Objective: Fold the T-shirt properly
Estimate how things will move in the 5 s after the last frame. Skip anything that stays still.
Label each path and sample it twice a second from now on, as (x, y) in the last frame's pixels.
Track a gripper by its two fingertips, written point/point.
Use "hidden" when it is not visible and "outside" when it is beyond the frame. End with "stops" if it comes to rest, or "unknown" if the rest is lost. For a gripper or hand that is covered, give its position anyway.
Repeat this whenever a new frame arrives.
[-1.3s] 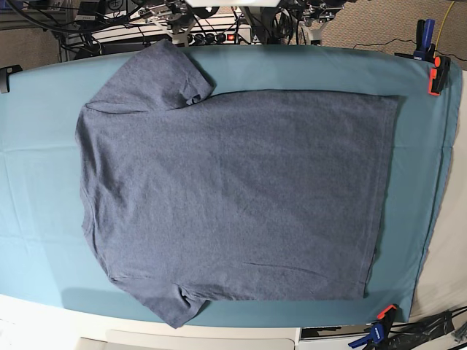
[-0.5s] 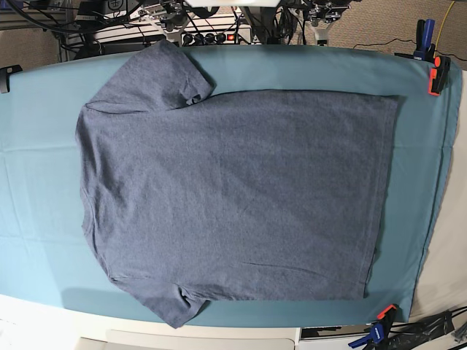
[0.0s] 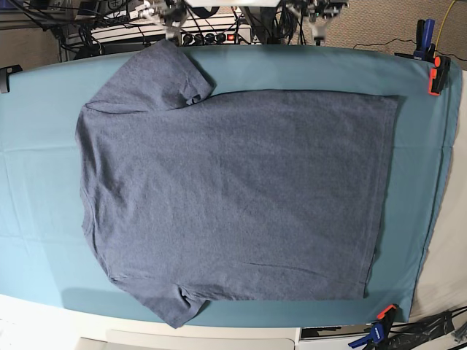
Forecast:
robot's left gripper: (312, 6)/(311, 6) outside outside (361, 9)/(360, 8) (364, 77)/(363, 77) (349, 109)/(344, 100) (381, 116)/(379, 107) (391, 110)/(388, 101) (380, 102)/(375, 90) stops
robot's right gripper: (179, 11)/(178, 11) outside outside (109, 23)/(109, 23) (93, 79)/(93, 79) (78, 107)/(78, 107) (78, 110)/(78, 111) (88, 107)/(86, 113) (90, 90)/(83, 107) (97, 70)/(93, 88) (124, 75)/(121, 93)

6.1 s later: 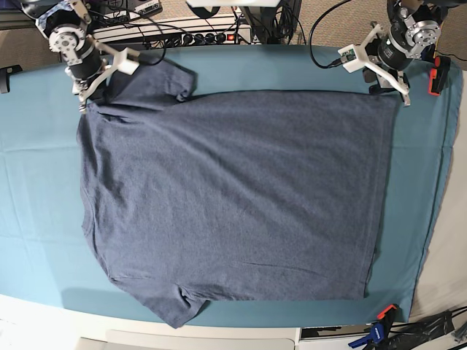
blue-grey T-shirt: (226, 188) (226, 188) (225, 188) (225, 188) (225, 188) (225, 186) (227, 179) (229, 170) (229, 163) (229, 157) (229, 152)
robot's left gripper: (375, 97)/(370, 84) (387, 104)/(381, 91) (390, 106)/(385, 93) (372, 111)/(368, 99) (371, 105)/(371, 104) (371, 104)/(371, 103) (376, 97)/(376, 96) (373, 79)/(373, 78) (376, 78)/(376, 77) (377, 57)/(377, 56) (376, 55)/(376, 53)
robot's right gripper: (96, 103)/(96, 104) (93, 105)/(93, 106) (94, 105)/(94, 106) (97, 108)/(97, 108) (96, 107)/(96, 108) (95, 107)/(94, 108) (98, 90)/(98, 91) (96, 67)/(96, 68) (93, 48)/(93, 49) (98, 36)/(98, 37) (98, 30)/(98, 31)

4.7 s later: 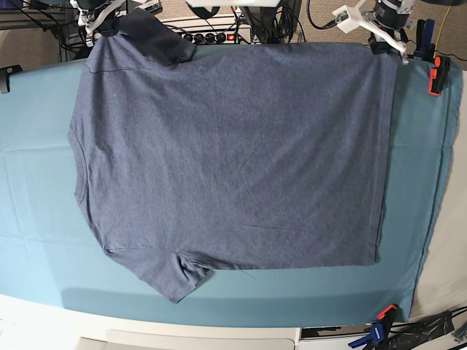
blue-grey T-shirt: (229, 154) (229, 151) (230, 149) (230, 148) (229, 148) (228, 152) (227, 168) (227, 172) (228, 175) (229, 179) (229, 182)
robot's left gripper: (378, 55)/(377, 54) (377, 54)/(377, 53) (378, 48)/(377, 46) (375, 43)/(375, 42) (377, 50)/(377, 49) (384, 75)/(384, 74) (400, 97)/(399, 96) (397, 97)/(397, 96) (391, 101)/(391, 100) (391, 109)/(390, 108) (389, 109)/(389, 108)
robot's right gripper: (100, 34)/(100, 35) (96, 31)/(96, 32) (93, 33)/(93, 34) (92, 34)/(92, 35) (89, 43)/(89, 44) (92, 62)/(92, 63) (100, 103)/(99, 104) (100, 130)/(99, 131) (97, 136)/(97, 137) (91, 155)/(90, 155) (80, 169)/(79, 169)

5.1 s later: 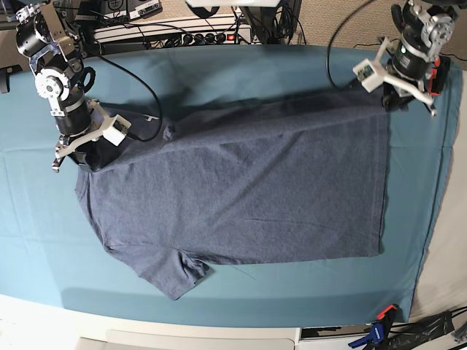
robot's left gripper: (391, 114)/(390, 113) (394, 133)/(393, 132) (389, 140)/(388, 139) (388, 138)/(387, 137) (389, 142)/(388, 141) (372, 144)/(372, 143) (373, 149)/(372, 148) (373, 150)/(373, 148) (374, 150)/(373, 148) (388, 165)/(378, 146) (376, 147)/(365, 126)
robot's right gripper: (82, 169)/(82, 170) (87, 165)/(87, 166) (87, 165)/(87, 166) (86, 162)/(86, 163) (94, 155)/(93, 156) (95, 154)/(95, 155) (92, 150)/(92, 151) (95, 168)/(94, 169) (95, 174)/(95, 175) (91, 166)/(79, 180) (88, 148)/(76, 163)

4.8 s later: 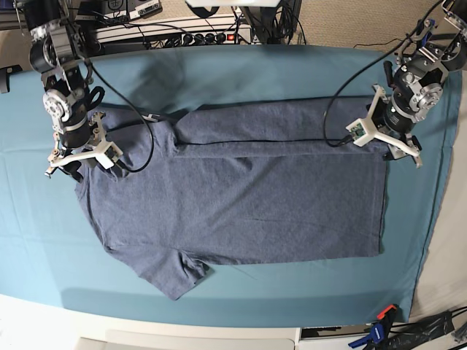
blue-grey T-shirt: (228, 185) (228, 185) (228, 185) (228, 185) (228, 185) (228, 185) (228, 186) (228, 186) (228, 184) (229, 174) (227, 167)
robot's left gripper: (388, 161)/(377, 142) (375, 111)/(365, 91) (372, 103)/(364, 83) (373, 111)/(364, 90) (373, 111)/(364, 91) (376, 110)/(369, 91) (383, 119)/(377, 100) (383, 111)/(382, 109) (381, 111)/(381, 110) (390, 93)/(389, 92) (390, 88)/(389, 87)
robot's right gripper: (84, 163)/(72, 177) (86, 109)/(77, 126) (77, 101)/(69, 118) (72, 108)/(65, 124) (71, 121)/(71, 122) (71, 121)/(71, 123) (71, 130)/(70, 131) (70, 129)/(69, 131) (63, 122)/(63, 124) (64, 105)/(64, 107) (64, 85)/(63, 87)

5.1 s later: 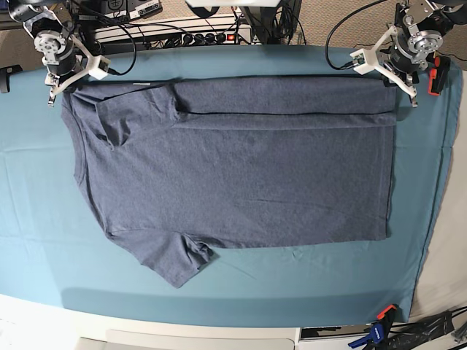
blue-grey T-shirt: (227, 166) (227, 163) (228, 161) (228, 158) (227, 155) (225, 150) (226, 147) stops
robot's left gripper: (390, 88)/(389, 86) (381, 84)/(380, 82) (381, 78)/(380, 76) (382, 73)/(381, 72) (382, 69)/(381, 67) (389, 74)/(388, 72) (397, 83)/(397, 81) (396, 69)/(395, 67) (402, 76)/(398, 65) (405, 84)/(397, 67) (420, 154)/(406, 138)
robot's right gripper: (63, 82)/(63, 83) (74, 78)/(74, 79) (79, 67)/(79, 68) (68, 75)/(67, 77) (68, 60)/(67, 61) (62, 60)/(61, 62) (46, 78)/(46, 79) (46, 77)/(46, 79) (44, 74)/(42, 81) (39, 80)/(33, 96) (7, 166)/outside

